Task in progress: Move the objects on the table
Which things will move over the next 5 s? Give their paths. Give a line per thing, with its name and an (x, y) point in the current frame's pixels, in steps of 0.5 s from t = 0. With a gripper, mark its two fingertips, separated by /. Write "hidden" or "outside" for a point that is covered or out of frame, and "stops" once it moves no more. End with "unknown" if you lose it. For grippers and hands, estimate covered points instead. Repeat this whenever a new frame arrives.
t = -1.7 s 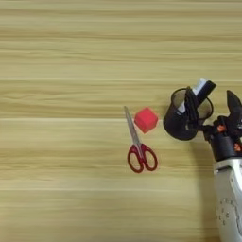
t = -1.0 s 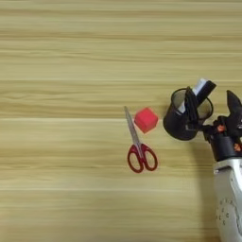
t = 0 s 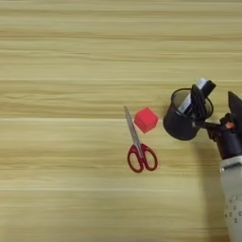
black mesh pen holder: (188, 114) (188, 114) (188, 114) (188, 114) (187, 114) (185, 112) (184, 111) (183, 110) (182, 109) stops
white ruler: (189, 101) (189, 101) (189, 101) (189, 101) (188, 100) (187, 99) (187, 99) (187, 99) (188, 98) (188, 95) (188, 96)
black robot gripper: (194, 85)/(229, 92) (205, 77)/(238, 86) (202, 75)/(233, 84) (191, 74)/(220, 82) (186, 71)/(214, 79) (186, 75)/(210, 82) (188, 79)/(205, 84) (190, 82)/(200, 86) (191, 83)/(197, 86) (192, 80)/(198, 83) (192, 80)/(198, 83)

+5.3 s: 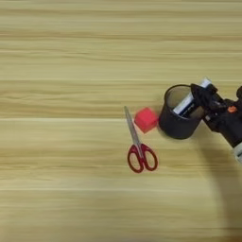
black mesh pen holder: (182, 112) (185, 123) (183, 131) (183, 137) (182, 137) stops
black marker pen: (195, 105) (197, 116) (195, 124) (195, 130) (195, 131) (194, 131) (194, 131) (194, 131) (194, 131) (193, 131) (192, 130)
white ruler: (188, 99) (190, 110) (188, 119) (187, 125) (187, 126) (187, 126) (187, 126) (187, 126) (187, 126) (186, 126) (185, 125)
black robot gripper: (191, 84)/(198, 87) (194, 94)/(200, 98) (192, 103)/(199, 106) (190, 108)/(199, 111) (187, 107)/(203, 110) (185, 106)/(206, 110) (187, 102)/(216, 109) (192, 108)/(222, 115) (189, 112)/(219, 118) (191, 112)/(213, 115) (192, 111)/(207, 113)

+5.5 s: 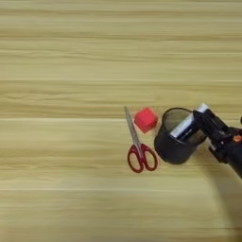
black marker pen: (191, 130) (192, 129) (193, 128) (195, 124) (198, 120) (203, 115) (208, 105) (217, 108) (230, 123) (240, 138) (240, 146)
black robot gripper: (194, 111)/(201, 111) (194, 109)/(202, 110) (195, 108)/(203, 108) (198, 104)/(206, 104) (202, 99)/(210, 99) (210, 92)/(218, 92) (220, 79)/(228, 80) (228, 83)/(234, 83) (235, 98)/(238, 99) (240, 113)/(240, 115) (240, 116)/(240, 117)

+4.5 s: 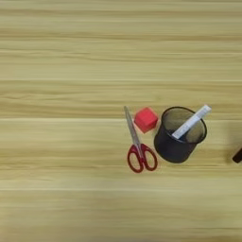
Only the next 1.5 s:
black marker pen: (240, 138) (240, 146) (235, 146) (230, 155)
black robot gripper: (240, 113)/(240, 115) (240, 116)/(240, 117) (226, 117)/(233, 118) (212, 126)/(218, 125)

